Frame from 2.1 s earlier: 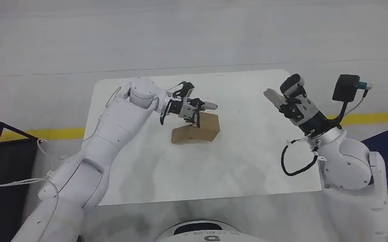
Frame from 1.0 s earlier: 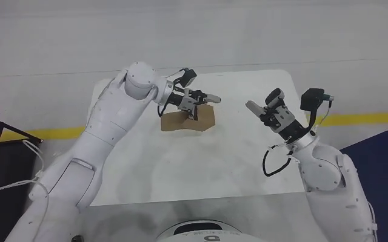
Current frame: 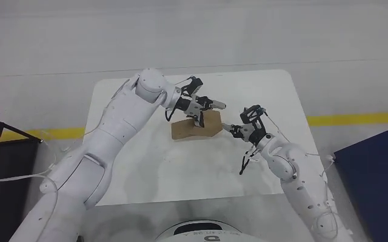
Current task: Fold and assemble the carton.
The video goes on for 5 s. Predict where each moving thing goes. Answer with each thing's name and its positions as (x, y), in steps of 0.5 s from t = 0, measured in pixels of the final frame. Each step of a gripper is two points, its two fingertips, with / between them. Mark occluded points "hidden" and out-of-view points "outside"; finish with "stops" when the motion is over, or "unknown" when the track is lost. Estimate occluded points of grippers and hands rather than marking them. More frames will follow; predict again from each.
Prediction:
brown cardboard carton: (199, 126) (193, 124) (191, 127) stops
robot's left gripper: (205, 123)/(226, 105) (206, 122)/(226, 104) (205, 125)/(226, 106) (205, 127)/(228, 110) (208, 112)/(223, 88) (171, 116)/(149, 89) (172, 127)/(150, 102) (178, 129)/(159, 103) (178, 128)/(159, 102) (178, 128)/(159, 102) (155, 114)/(123, 92)
robot's right gripper: (219, 126)/(243, 110) (216, 128)/(239, 112) (210, 134)/(232, 118) (210, 137)/(231, 122) (213, 127)/(236, 112) (206, 133)/(221, 108) (199, 135)/(212, 108) (195, 139)/(204, 113) (195, 137)/(199, 122) stops

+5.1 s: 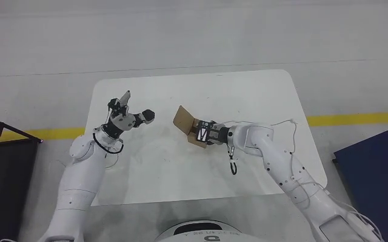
brown cardboard carton: (193, 128) (195, 128) (195, 128) (195, 128) (195, 128) (193, 129) (196, 134) (200, 137) (203, 137) stops
robot's left gripper: (155, 113)/(127, 91) (175, 110)/(156, 86) (175, 111)/(157, 87) (177, 111)/(159, 86) (179, 109)/(162, 84) (181, 111)/(164, 86) (194, 119)/(185, 93) (199, 124)/(195, 99) (201, 123)/(199, 98) (208, 127)/(207, 103) (209, 130)/(210, 105)
robot's right gripper: (195, 138)/(198, 124) (196, 138)/(200, 123) (188, 128)/(194, 111) (200, 136)/(215, 106) (201, 148)/(213, 118) (199, 150)/(209, 123) (198, 150)/(207, 126) (205, 146)/(217, 121) (214, 143)/(228, 116) (214, 145)/(224, 123) (213, 150)/(221, 131)

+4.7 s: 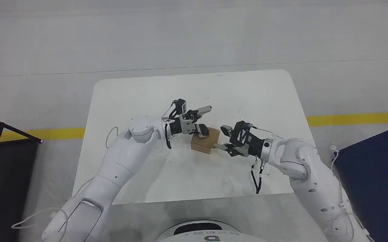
brown cardboard carton: (205, 140) (202, 140) (200, 140) (196, 138) stops
robot's left gripper: (209, 130)/(210, 106) (209, 130)/(211, 105) (211, 130)/(213, 105) (210, 125)/(208, 99) (176, 114)/(162, 89) (176, 124)/(164, 99) (182, 125)/(170, 100) (183, 124)/(172, 99) (184, 122)/(173, 97) (187, 126)/(177, 100) (190, 127)/(181, 102)
robot's right gripper: (213, 148)/(221, 127) (211, 151)/(218, 134) (205, 154)/(211, 139) (205, 149)/(212, 133) (211, 137)/(225, 108) (205, 149)/(212, 113) (202, 141)/(198, 116) (206, 144)/(198, 120) (205, 150)/(194, 123) (204, 148)/(193, 125) (202, 147)/(191, 126)

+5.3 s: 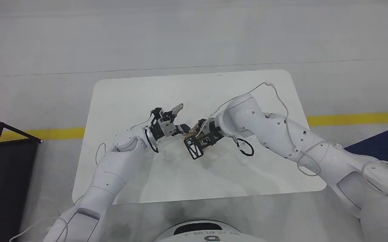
robot's right gripper: (201, 144)/(192, 128) (197, 142)/(191, 130) (192, 134)/(191, 134) (195, 154)/(185, 129) (198, 141)/(192, 121) (196, 138)/(193, 124) (194, 145)/(189, 128) (192, 140)/(190, 126) (195, 140)/(192, 125) (196, 145)/(192, 127) (196, 141)/(193, 126)

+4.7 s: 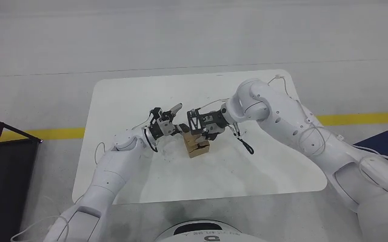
brown cardboard carton: (196, 143) (196, 143) (194, 140) (193, 137) stops
robot's left gripper: (189, 128)/(180, 103) (190, 128)/(181, 103) (189, 127)/(179, 102) (179, 115)/(165, 93) (181, 98)/(159, 78) (193, 113)/(178, 90) (196, 118)/(185, 96) (197, 120)/(187, 97) (197, 120)/(187, 98) (198, 121)/(188, 99) (198, 121)/(190, 99)
robot's right gripper: (197, 143)/(193, 127) (193, 134)/(192, 130) (190, 125)/(190, 124) (195, 139)/(190, 110) (203, 149)/(205, 112) (202, 147)/(209, 114) (203, 140)/(213, 108) (204, 140)/(214, 107) (201, 137)/(212, 106) stops

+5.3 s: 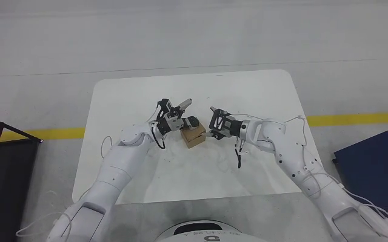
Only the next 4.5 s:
robot's left gripper: (198, 121)/(190, 99) (198, 123)/(191, 101) (198, 123)/(190, 101) (198, 119)/(187, 97) (154, 104)/(127, 87) (162, 129)/(143, 108) (170, 132)/(156, 110) (180, 129)/(172, 105) (173, 117)/(156, 95) (167, 113)/(148, 92)
robot's right gripper: (201, 137)/(212, 108) (201, 137)/(213, 106) (200, 133)/(214, 103) (199, 132)/(214, 100) (201, 119)/(205, 110) (204, 133)/(204, 133) (200, 137)/(200, 137) (212, 126)/(212, 126) (229, 102)/(229, 101) (225, 111)/(249, 86)

